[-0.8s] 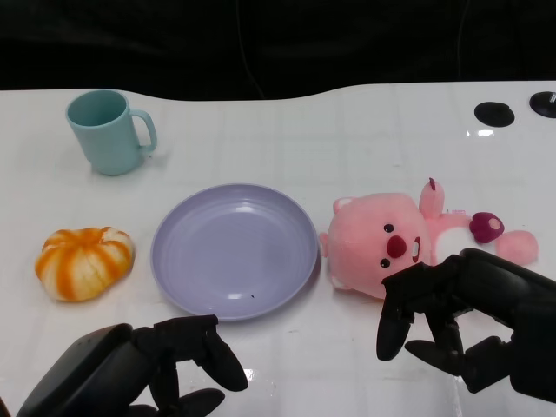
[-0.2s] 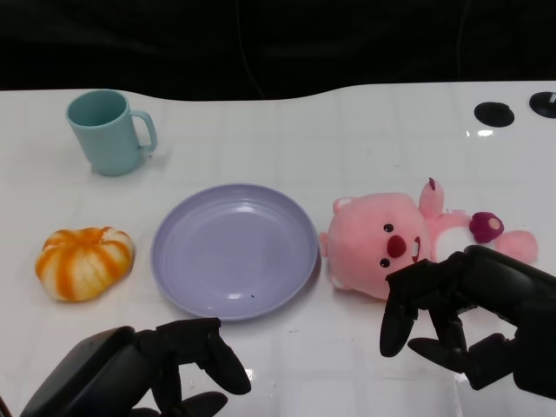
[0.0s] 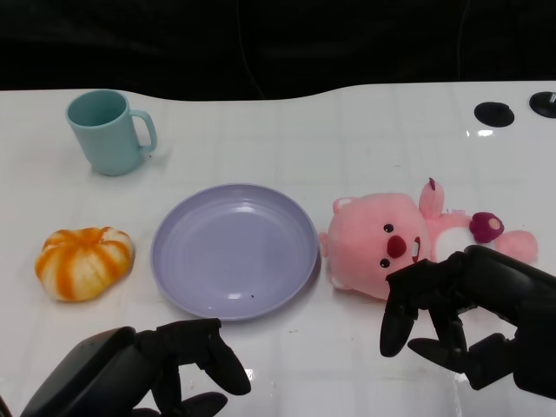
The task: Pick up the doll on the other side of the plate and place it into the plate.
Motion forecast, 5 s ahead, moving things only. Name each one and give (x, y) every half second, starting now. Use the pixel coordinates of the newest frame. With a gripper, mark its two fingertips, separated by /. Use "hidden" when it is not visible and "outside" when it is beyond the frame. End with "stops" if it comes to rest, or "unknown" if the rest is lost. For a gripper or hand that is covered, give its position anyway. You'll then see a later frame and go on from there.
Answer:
pink plush doll: (417, 248) (417, 248) (417, 248) (417, 248) (417, 248) (416, 246) (413, 232) (409, 218) (404, 209) (401, 207) (400, 206)
left gripper: (227, 399)/(248, 392) (226, 398)/(247, 392) (224, 398)/(245, 392) (221, 397)/(242, 391) (219, 396)/(240, 391) (219, 398)/(239, 393) (217, 402)/(237, 397) (217, 407)/(237, 402) (220, 412)/(240, 407) stops
right gripper: (408, 342)/(387, 355) (412, 323)/(386, 293) (423, 301)/(403, 233) (436, 288)/(434, 199) (433, 290)/(438, 204) (430, 283)/(431, 211) (427, 264)/(428, 208) (426, 245)/(424, 203) (423, 232)/(420, 196) (420, 231)/(416, 194) (419, 229)/(413, 191)

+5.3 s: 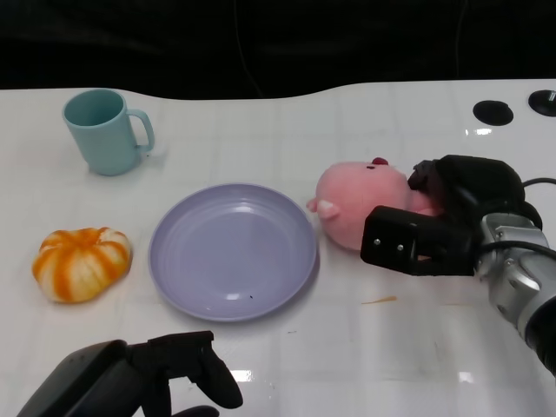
pink plush doll: (399, 206) (412, 190) (371, 170) (278, 170) (226, 186) (225, 222) (248, 244) stops
left gripper: (219, 412)/(239, 407) (217, 410)/(237, 405) (226, 412)/(247, 407) (238, 415)/(260, 412) (245, 415)/(266, 411) (246, 414)/(267, 409) (247, 411)/(267, 405) (253, 408)/(273, 402) (260, 407)/(280, 401) (257, 406)/(277, 400) (242, 405)/(262, 400)
right gripper: (419, 226)/(412, 188) (437, 215)/(428, 172) (393, 195)/(381, 146) (301, 190)/(286, 137) (251, 199)/(240, 152) (238, 208)/(217, 157) (248, 210)/(217, 150) (295, 238)/(261, 185) (371, 287)/(341, 264) (417, 325)/(398, 332) (415, 327)/(400, 333)

